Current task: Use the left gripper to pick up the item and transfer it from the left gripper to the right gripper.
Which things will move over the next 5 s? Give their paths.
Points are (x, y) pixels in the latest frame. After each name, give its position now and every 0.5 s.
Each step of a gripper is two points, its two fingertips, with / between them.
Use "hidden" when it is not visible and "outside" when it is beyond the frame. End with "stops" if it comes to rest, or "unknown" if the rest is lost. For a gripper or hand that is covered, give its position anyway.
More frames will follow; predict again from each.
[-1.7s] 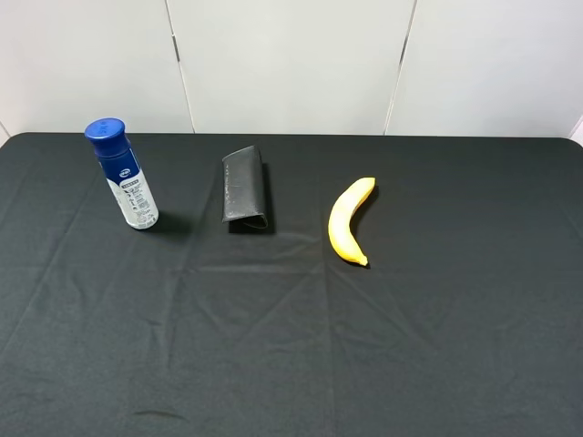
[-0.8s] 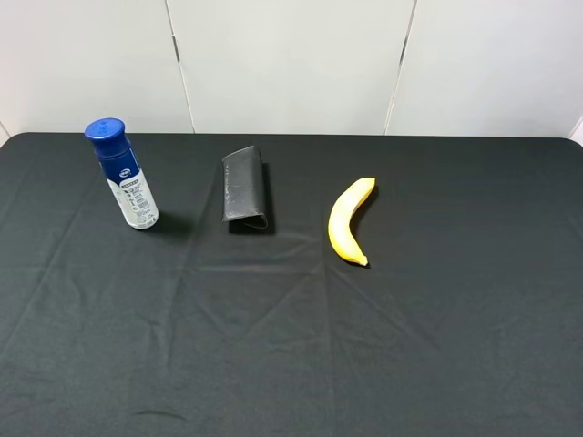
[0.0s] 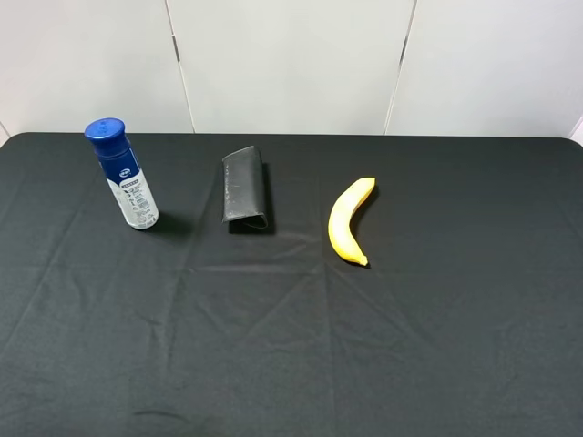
blue and white bottle: (123, 175) (123, 175) (123, 175) (123, 175) (122, 174) (123, 170) (108, 135) (151, 122) (230, 124) (338, 143) (384, 153)
left gripper: outside (0, 130)/(64, 120) (30, 146)/(97, 141) (77, 173)/(150, 174) (91, 174)/(140, 174) (101, 171)/(136, 171) (83, 134)/(123, 133) (126, 119)/(166, 120) (205, 120)/(246, 119) (311, 142)/(355, 134) (356, 156)/(401, 142)

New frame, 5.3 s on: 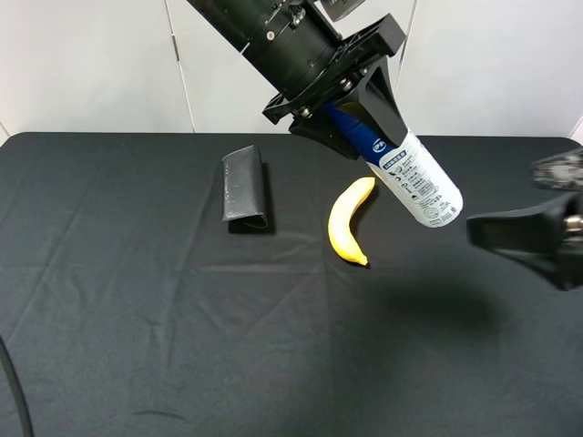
blue and white bottle: (386, 154) (386, 154) (386, 154) (387, 154) (387, 154) (397, 157) stops
left gripper: (358, 157)/(402, 143) (358, 157)/(402, 143) (358, 157)/(402, 143) (359, 157)/(402, 143) (359, 157)/(403, 143) (348, 153)/(426, 128) (313, 153)/(394, 143) (166, 152)/(258, 120) (18, 150)/(122, 97) (0, 246)/(68, 183) outside
right gripper: (469, 229)/(534, 174) (421, 221)/(480, 168) (373, 214)/(425, 162) (380, 204)/(417, 168) (383, 200)/(413, 170) (384, 206)/(415, 176) stops

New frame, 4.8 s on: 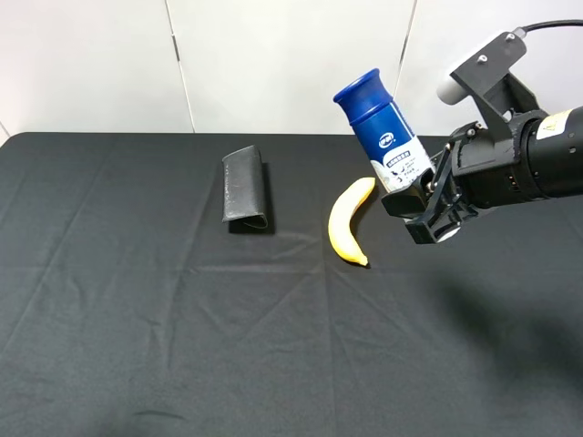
blue and white bottle: (398, 157) (399, 157) (400, 158) (417, 175) (458, 192) (467, 201) (449, 241) (448, 243) stops
right gripper: (383, 205)/(415, 176) (383, 204)/(416, 178) (383, 204)/(417, 181) (397, 218)/(435, 200) (435, 225)/(475, 213) (447, 227)/(482, 215) (433, 264)/(468, 250) (427, 266)/(475, 251) (425, 265)/(486, 250) (465, 234)/(539, 224) (523, 251)/(576, 243)

